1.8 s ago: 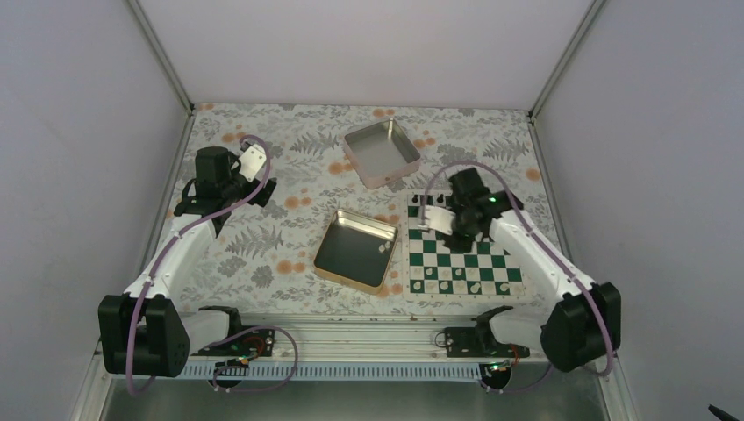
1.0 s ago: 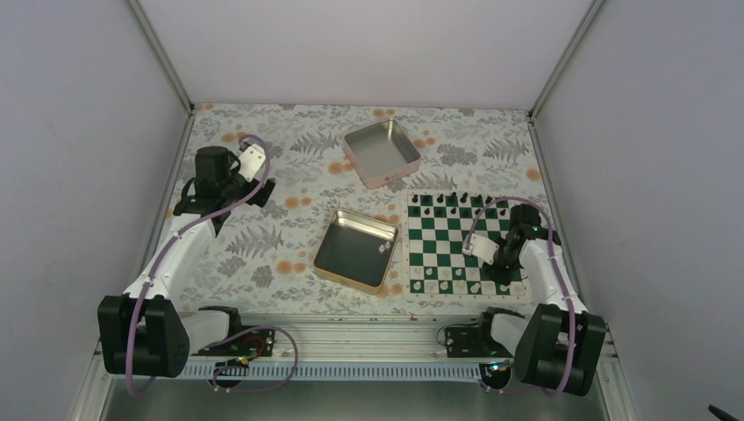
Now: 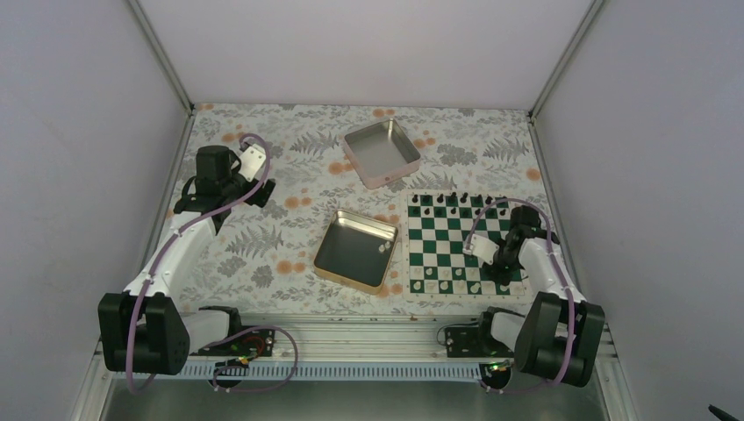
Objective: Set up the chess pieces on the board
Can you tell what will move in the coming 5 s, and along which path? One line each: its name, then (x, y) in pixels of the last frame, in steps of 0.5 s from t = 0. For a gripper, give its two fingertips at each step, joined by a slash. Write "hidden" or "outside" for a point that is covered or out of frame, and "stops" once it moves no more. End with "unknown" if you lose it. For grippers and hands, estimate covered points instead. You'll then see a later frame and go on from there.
robot's right gripper: (486, 270)/(487, 269) (486, 273)/(489, 266) (488, 255)/(491, 248) (415, 230)/(415, 221) (383, 249)/(382, 241) (380, 247)/(379, 240) (380, 247)/(379, 242) (379, 244)/(379, 243) (412, 224)/(413, 223) (486, 246)/(487, 245) (521, 255)/(521, 254)

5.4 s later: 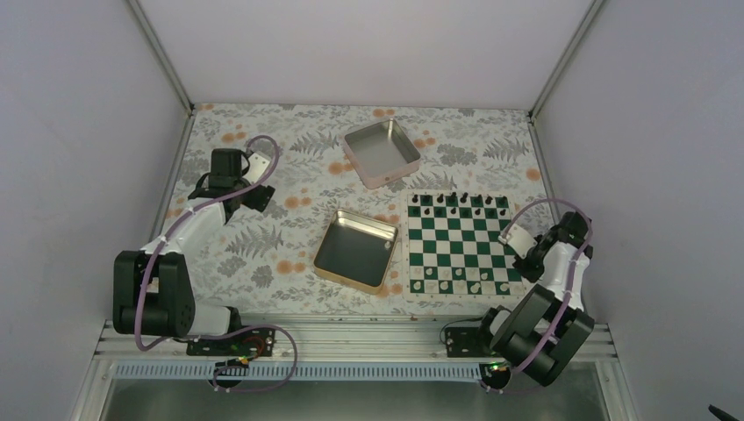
robot's right gripper: (520, 261)/(521, 260) (515, 270)/(516, 269) (516, 271)/(517, 270) (516, 270)/(517, 269) (515, 271)/(519, 266) (498, 223)/(502, 214) (389, 225)/(389, 216) (386, 240)/(386, 231) (387, 246)/(388, 238) (388, 249)/(388, 242) (378, 239)/(378, 238)

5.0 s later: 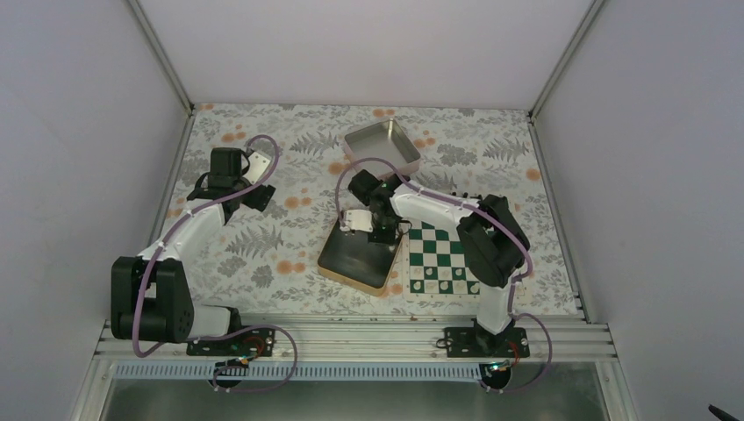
robot's left gripper: (238, 171)/(269, 189) (239, 171)/(269, 189) (238, 170)/(269, 188) (239, 170)/(269, 188) (239, 170)/(270, 188) (239, 170)/(270, 189) (239, 170)/(270, 188) (238, 172)/(269, 190) (237, 174)/(267, 193) (235, 187)/(264, 205) (232, 188)/(261, 206)
robot's right gripper: (379, 239)/(379, 239) (382, 239)/(383, 234) (386, 243)/(386, 237) (388, 244)/(388, 238) (391, 249)/(392, 243) (392, 247)/(393, 245) (384, 229)/(385, 227) (458, 230)/(459, 228) (507, 251)/(508, 249) (504, 267)/(504, 265) (507, 266)/(508, 264)

